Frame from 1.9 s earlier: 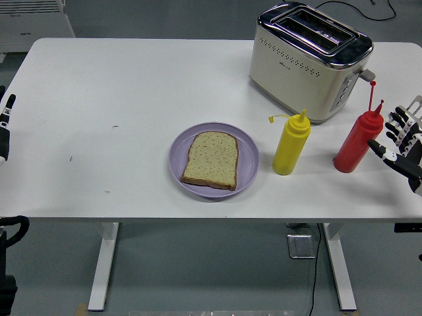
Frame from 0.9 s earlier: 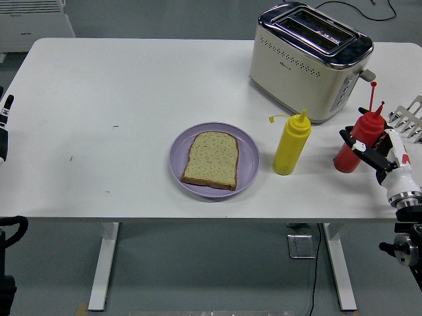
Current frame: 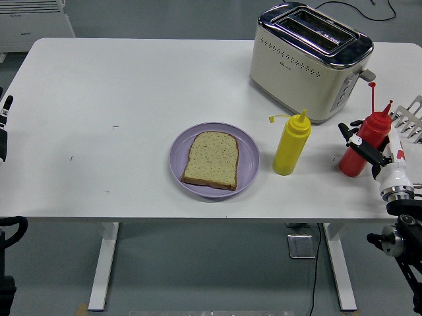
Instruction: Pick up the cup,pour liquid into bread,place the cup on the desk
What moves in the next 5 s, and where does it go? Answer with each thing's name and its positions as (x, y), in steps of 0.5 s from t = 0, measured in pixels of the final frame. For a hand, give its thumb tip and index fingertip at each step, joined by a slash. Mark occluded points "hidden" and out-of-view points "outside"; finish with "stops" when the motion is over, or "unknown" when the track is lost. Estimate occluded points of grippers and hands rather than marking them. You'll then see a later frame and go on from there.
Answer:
red squeeze bottle: (365, 143) (371, 138) (392, 107) (393, 61) (355, 33) (303, 40) (291, 46) (271, 75) (283, 44) (282, 46) (312, 20)
right robot hand: (340, 125)/(351, 124) (347, 116)/(358, 119) (365, 86)/(378, 90) (356, 50)/(371, 49) (321, 42)/(331, 20) (278, 65)/(274, 22) (272, 68)/(260, 34) (260, 97)/(241, 69) (265, 68)/(250, 33) (262, 65)/(251, 35) (277, 26)/(290, 8)

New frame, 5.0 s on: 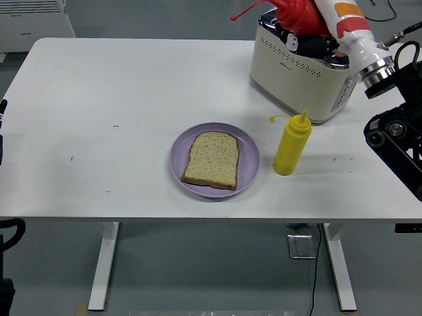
red squeeze bottle: (312, 20) (388, 23) (418, 65) (416, 91) (392, 110) (375, 125) (364, 133) (359, 136) (358, 138) (356, 139) (357, 142)
right robot hand: (277, 26)/(290, 8) (353, 0)/(368, 0) (413, 24)/(404, 61) (410, 54)/(405, 83) (377, 82)/(380, 95) (356, 101)/(362, 107) (345, 108)/(352, 115) (340, 112)/(346, 119) (338, 115)/(344, 119) (336, 120)/(344, 114) (334, 126)/(347, 114)

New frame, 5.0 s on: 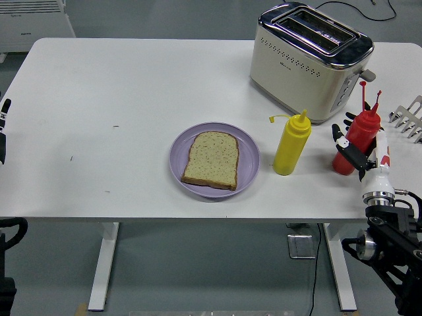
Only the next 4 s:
right robot hand: (334, 126)/(347, 114) (333, 135)/(363, 110) (359, 143)/(393, 114) outside outside outside outside outside outside

